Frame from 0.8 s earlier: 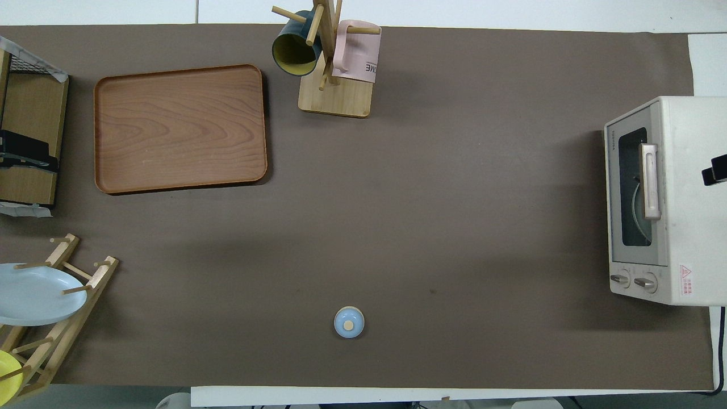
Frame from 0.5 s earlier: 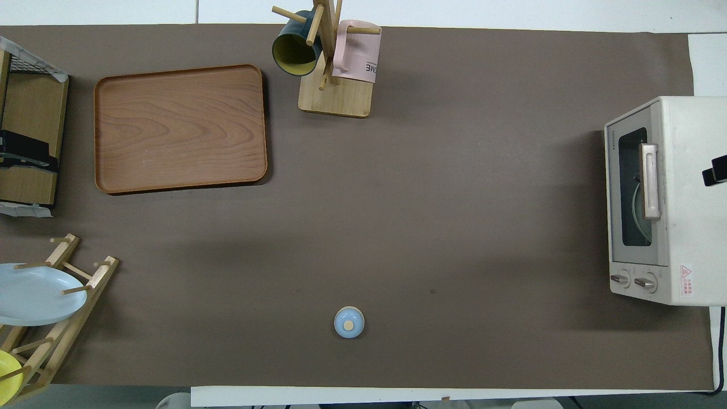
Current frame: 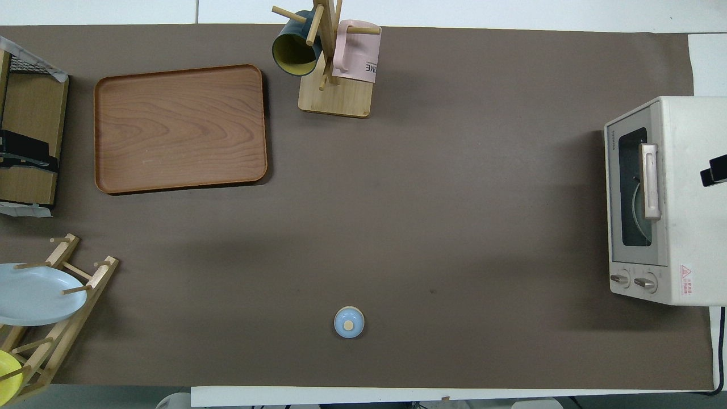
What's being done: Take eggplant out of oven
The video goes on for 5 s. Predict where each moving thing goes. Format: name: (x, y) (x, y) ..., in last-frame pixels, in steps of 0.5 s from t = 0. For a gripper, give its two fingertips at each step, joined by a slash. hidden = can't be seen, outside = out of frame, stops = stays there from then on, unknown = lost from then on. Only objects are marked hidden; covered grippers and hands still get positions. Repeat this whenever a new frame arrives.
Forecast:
oven door: (636, 185) (636, 185) (636, 185) (636, 185) (636, 185) (633, 185) (587, 189) (575, 193) stops
green plate: (666, 209) (666, 209) (666, 209) (666, 209) (666, 209) (664, 209) (644, 209) (629, 209) (627, 209) (611, 209) (557, 208)
dark eggplant: hidden hidden hidden hidden hidden hidden (646, 219) (631, 218) hidden (614, 218) (561, 217)
robot's right gripper: outside/(707, 179) (713, 174)/(703, 175) (682, 185)/(682, 185) (668, 181)/(667, 181) (646, 175)/(645, 175) (644, 176)/(644, 176) (549, 170)/(548, 170) (498, 166)/(496, 166) (583, 195)/(546, 193) (597, 210)/(566, 211) (577, 209)/(576, 209)

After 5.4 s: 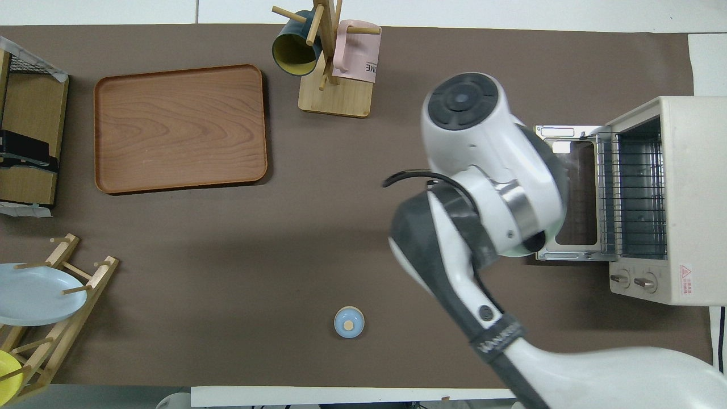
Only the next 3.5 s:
oven door: (574, 193) (574, 193) (574, 193) (574, 193) (574, 193) (575, 192) (636, 185) (636, 185)
green plate: (517, 207) (376, 200) (349, 201) stops
dark eggplant: (521, 216) (372, 209) (342, 209) (342, 209) (340, 207) (295, 181) (205, 140) (177, 130)
robot's left gripper: (50, 165)/outside (50, 165)/outside (101, 156)/(44, 175) (318, 191)/(281, 214) (354, 196)/(332, 210) (311, 175)/(298, 181) (181, 124)/(164, 127) (151, 127)/(103, 136)
robot's right gripper: (467, 205)/(466, 205) (313, 195)/(311, 195) (361, 162)/(335, 155) (493, 168)/(491, 168) (525, 199)/(524, 199) (558, 189)/(557, 190) (671, 173)/(646, 177) outside/(703, 174)

